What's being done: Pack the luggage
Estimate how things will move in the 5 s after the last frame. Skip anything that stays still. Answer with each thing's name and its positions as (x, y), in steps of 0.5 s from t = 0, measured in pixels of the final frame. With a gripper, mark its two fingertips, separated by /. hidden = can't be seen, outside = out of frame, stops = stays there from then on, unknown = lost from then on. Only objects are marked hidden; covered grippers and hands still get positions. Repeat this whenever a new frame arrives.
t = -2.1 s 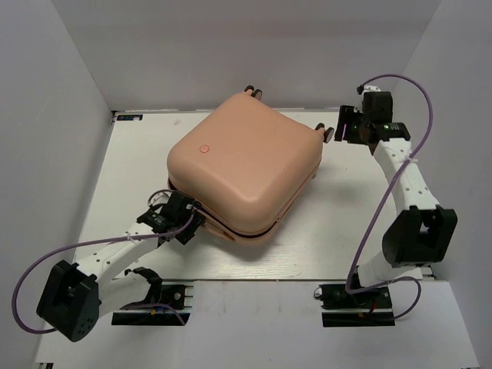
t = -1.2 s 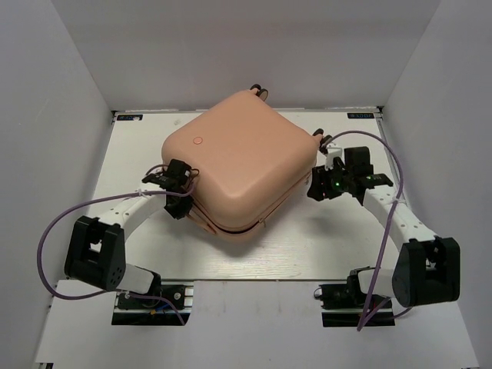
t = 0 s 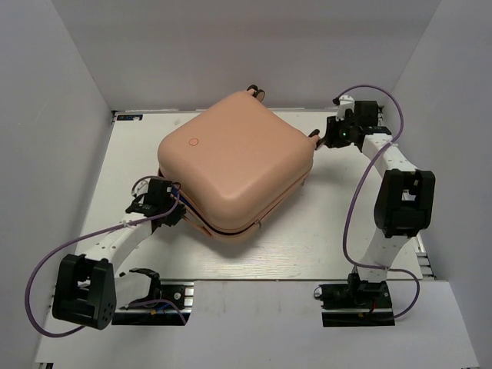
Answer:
pink hard-shell suitcase: (237, 164) (231, 164) (231, 164) (233, 163) (235, 162) (233, 163) (232, 162) (231, 161) (230, 157) (227, 149) (228, 140)
robot's left gripper: (182, 215)/(184, 212) (183, 213)/(184, 211) (182, 214)/(184, 212) (179, 199)/(182, 198) (179, 208)/(182, 206) (179, 212)/(181, 210) (178, 212)/(181, 211) (177, 213)/(180, 211) (174, 209)/(177, 208) (169, 198)/(172, 197) (172, 190)/(174, 188)
robot's right gripper: (323, 141)/(329, 140) (304, 146)/(308, 144) (318, 155)/(326, 152) (308, 188)/(317, 183) (295, 191)/(304, 186) (297, 185)/(303, 183) (299, 182)/(299, 182) (308, 174)/(308, 174) (303, 163)/(303, 163) (298, 156)/(298, 156) (301, 142)/(301, 142)

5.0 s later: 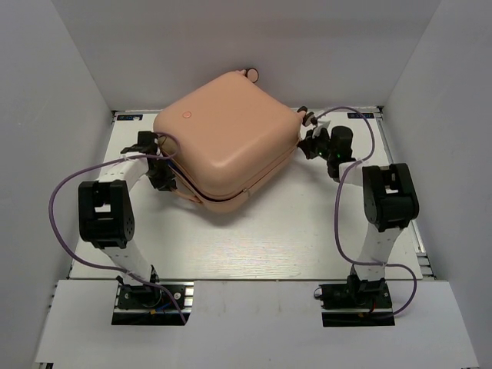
pink hard-shell suitcase: (228, 140) (228, 134) (226, 133) (221, 138) (219, 138) (223, 142) (237, 146) (235, 149) (231, 150) stops
robot's left gripper: (172, 190)/(174, 188) (173, 185)/(175, 184) (170, 183)/(173, 181) (160, 182)/(163, 181) (153, 178)/(155, 178) (156, 165)/(159, 164) (162, 139)/(184, 142) (151, 157)/(172, 149) (78, 137)/(99, 118) (146, 209)/(164, 194) (156, 206)/(169, 192)
robot's right gripper: (301, 141)/(301, 141) (300, 128)/(300, 128) (292, 125)/(293, 124) (334, 106)/(350, 104) (305, 101)/(316, 98) (282, 139)/(285, 135) (288, 181)/(292, 178) (300, 171)/(306, 170) (301, 169)/(308, 168) (289, 169)/(295, 167) (285, 168)/(289, 166)

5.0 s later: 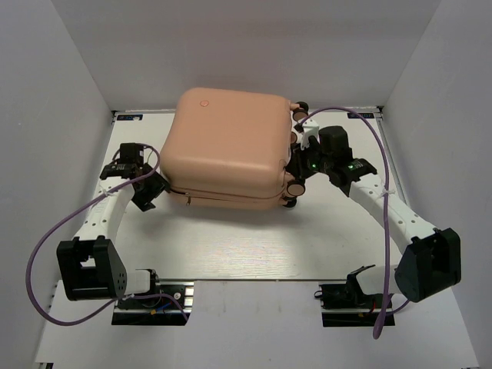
robot's left gripper: (156, 206)/(169, 192) (154, 201)/(165, 187) (157, 194)/(166, 182) (163, 171)/(165, 169) (170, 179)/(195, 168) (270, 199)/(299, 201) (273, 199)/(297, 196) (271, 199)/(287, 199) (254, 198)/(269, 207) (252, 197)/(267, 207) (248, 198)/(263, 208)
robot's right gripper: (285, 168)/(289, 166) (285, 168)/(290, 165) (282, 170)/(288, 167) (277, 169)/(289, 162) (335, 158)/(363, 158) (358, 193)/(386, 202) (355, 197)/(381, 206) (346, 198)/(368, 205) (305, 209)/(309, 208) (270, 205)/(272, 202) (259, 200)/(266, 194)

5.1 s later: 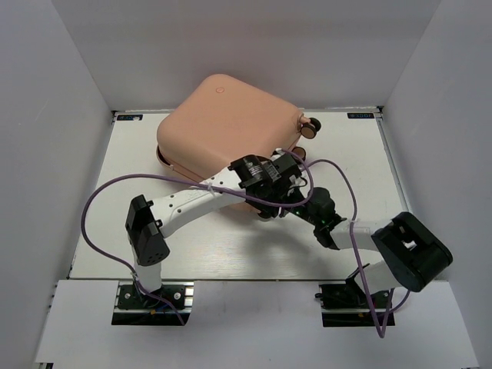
pink hard-shell suitcase: (231, 143) (231, 143) (231, 143) (230, 142) (229, 141) (228, 139) (228, 140) (228, 139) (224, 136) (219, 133) (208, 134)
robot's left gripper: (248, 198)/(264, 208) (248, 199)/(264, 207) (249, 200)/(265, 207) (249, 200)/(265, 206) (249, 199)/(265, 205) (248, 195)/(264, 199) (244, 196)/(260, 201) (239, 199)/(255, 203) (224, 200)/(240, 201) (211, 198)/(220, 196) (168, 197)/(172, 195)
robot's right gripper: (259, 199)/(265, 194) (261, 210)/(267, 205) (255, 206)/(261, 201) (252, 201)/(257, 197) (253, 195)/(254, 195) (254, 191)/(254, 191) (264, 186)/(264, 186) (283, 164)/(283, 164) (297, 145)/(297, 145) (290, 141)/(290, 141) (277, 154)/(277, 154)

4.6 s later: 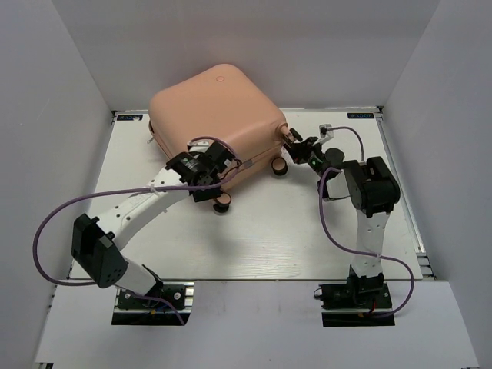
pink hard-shell suitcase: (218, 132) (205, 134) (204, 135) (204, 135) (204, 135) (204, 135) (200, 141) (197, 163) (192, 166) (180, 156) (173, 152)
robot's left gripper: (203, 197)/(211, 195) (163, 197)/(167, 195) (160, 184)/(190, 182) (244, 169)/(271, 171) (254, 160)/(280, 156) (253, 162)/(269, 159) (237, 185)/(253, 185) (211, 221)/(228, 224) (203, 231)/(222, 232) (179, 221)/(200, 217) (172, 215)/(193, 210)
robot's right gripper: (287, 143)/(287, 143) (275, 153)/(275, 153) (272, 146)/(272, 146) (271, 147)/(271, 147) (272, 147)/(272, 147) (272, 147)/(272, 147) (265, 157)/(265, 157) (272, 148)/(272, 148) (268, 137)/(268, 137) (261, 139)/(261, 139) (253, 122)/(253, 122)

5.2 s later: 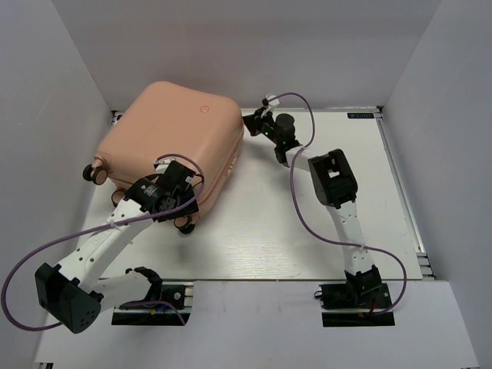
pink hard-shell suitcase: (170, 151) (159, 154) (159, 155) (159, 155) (160, 154) (171, 146) (194, 141) (220, 144) (228, 145) stops
robot's left gripper: (170, 216)/(191, 210) (162, 220)/(182, 213) (142, 202)/(167, 185) (122, 229)/(122, 229) (110, 229)/(110, 229) (108, 185)/(108, 185) (141, 153)/(141, 153) (151, 138)/(171, 132) (105, 144)/(128, 130) (141, 159)/(161, 141) (143, 169)/(161, 149)
robot's right gripper: (244, 117)/(244, 117) (235, 126)/(244, 120) (254, 135)/(268, 134) (239, 108)/(252, 107) (226, 119)/(239, 117) (228, 125)/(238, 119) (266, 157)/(275, 148) (275, 191)/(285, 181) (297, 167)/(317, 162) (288, 199)/(302, 192) (275, 207)/(287, 199)

